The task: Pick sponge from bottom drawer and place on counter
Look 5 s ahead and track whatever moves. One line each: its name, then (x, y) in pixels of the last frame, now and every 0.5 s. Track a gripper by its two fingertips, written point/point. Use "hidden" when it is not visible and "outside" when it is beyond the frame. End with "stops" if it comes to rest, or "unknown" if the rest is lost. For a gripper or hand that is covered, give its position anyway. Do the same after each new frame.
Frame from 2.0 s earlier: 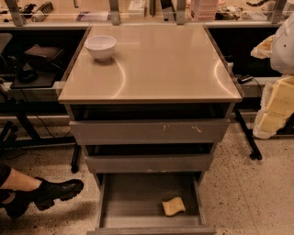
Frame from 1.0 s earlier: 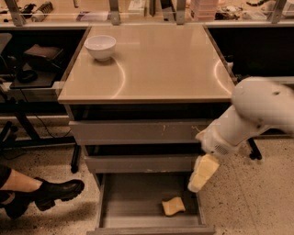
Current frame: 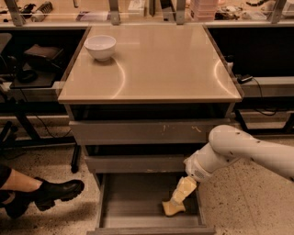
robot gripper: (174, 203)/(175, 195) (174, 199)/(175, 191) (176, 193)/(177, 187) (172, 195)/(174, 188) (170, 200)/(171, 193) (168, 200)/(168, 193) (167, 197)/(167, 190) (173, 196)/(174, 190) (180, 196)/(180, 190) (177, 201)/(177, 194) (171, 211)/(171, 202)

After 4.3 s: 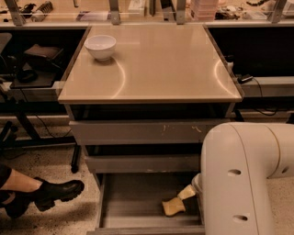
yellow sponge: (174, 207) (174, 207) (174, 207) (174, 207) (174, 207) (174, 207) (174, 207) (174, 207) (172, 207) (172, 206) (178, 197)
robot gripper: (179, 197)/(180, 191) (173, 207)/(173, 199) (171, 211)/(170, 202) (169, 212)/(169, 202) (165, 211)/(166, 202) (161, 210)/(164, 201) (160, 213)/(164, 202) (158, 215)/(163, 204) (161, 213)/(164, 205) (166, 207)/(168, 203) (175, 197)/(175, 193)

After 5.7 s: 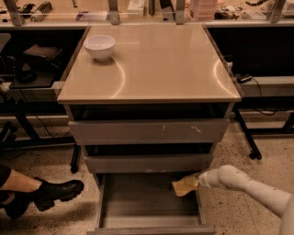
yellow sponge: (185, 186) (195, 175) (201, 173) (205, 167) (211, 144) (217, 121) (220, 115) (227, 92) (226, 71) (210, 71) (198, 73)
robot gripper: (187, 184)/(186, 179) (199, 173)/(198, 168) (204, 170)/(203, 165) (207, 163)/(206, 158) (213, 138)/(212, 134) (219, 113)/(218, 109) (222, 106)/(221, 102) (228, 80)/(227, 77) (226, 58)/(227, 56) (209, 59)/(211, 57) (199, 65)/(201, 62)

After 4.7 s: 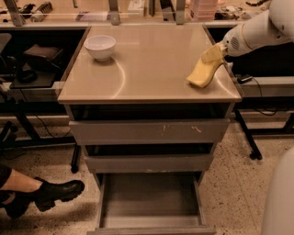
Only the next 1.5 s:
yellow sponge: (204, 71) (196, 71) stops
robot gripper: (204, 59)/(205, 57) (198, 65)/(200, 62) stops

